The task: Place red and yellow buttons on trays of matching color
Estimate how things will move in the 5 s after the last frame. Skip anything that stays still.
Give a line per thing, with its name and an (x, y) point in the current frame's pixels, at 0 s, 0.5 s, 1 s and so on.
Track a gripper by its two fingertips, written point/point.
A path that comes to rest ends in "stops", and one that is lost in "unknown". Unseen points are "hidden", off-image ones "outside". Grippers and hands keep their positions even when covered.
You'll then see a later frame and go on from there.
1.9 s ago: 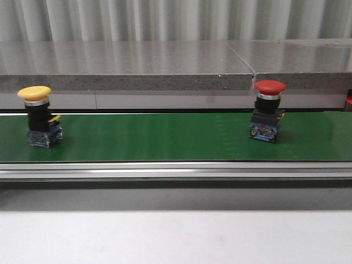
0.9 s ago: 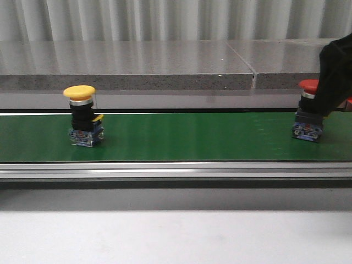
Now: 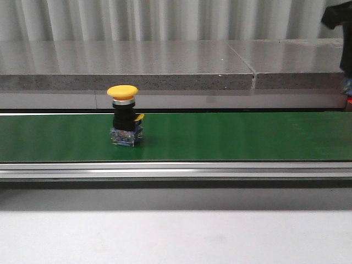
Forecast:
yellow mushroom push button: (125, 116) (147, 116) (171, 115) (194, 115) (218, 115) (239, 114) (260, 114) (283, 114) (308, 114) (333, 114) (351, 114)
black robot gripper: (347, 77)/(351, 71) outside outside outside outside outside outside outside outside outside (343, 124)/(351, 118)

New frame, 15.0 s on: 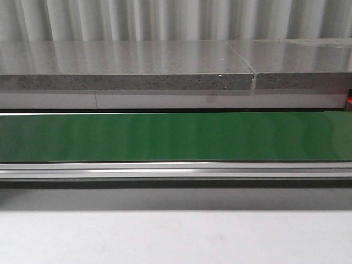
red mushroom push button: hidden hidden hidden hidden hidden hidden (2, 111) (13, 110) (29, 109) (50, 109) (72, 109)

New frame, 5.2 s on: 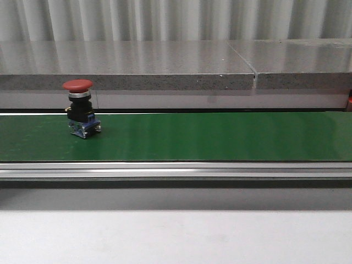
red mushroom push button: (81, 109) (103, 109) (124, 108) (142, 108) (163, 108) (184, 108) (204, 108) (224, 108) (246, 108) (267, 107) (288, 107)
yellow mushroom push button: hidden hidden hidden hidden hidden hidden (1, 118) (8, 113) (25, 112) (46, 112) (66, 112)

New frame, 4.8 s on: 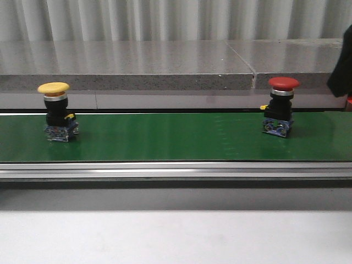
red mushroom push button: (280, 107) (301, 107) (320, 82) hidden hidden hidden hidden hidden hidden hidden hidden
yellow mushroom push button: (58, 112) (79, 112) (100, 112) (122, 112) (143, 111) (165, 111) (188, 111) (210, 111) (233, 111) (254, 110) (272, 110)
black robot gripper: (334, 95)/(351, 88) (292, 104)/(342, 92) (311, 89)/(338, 83) outside outside outside outside outside outside outside outside

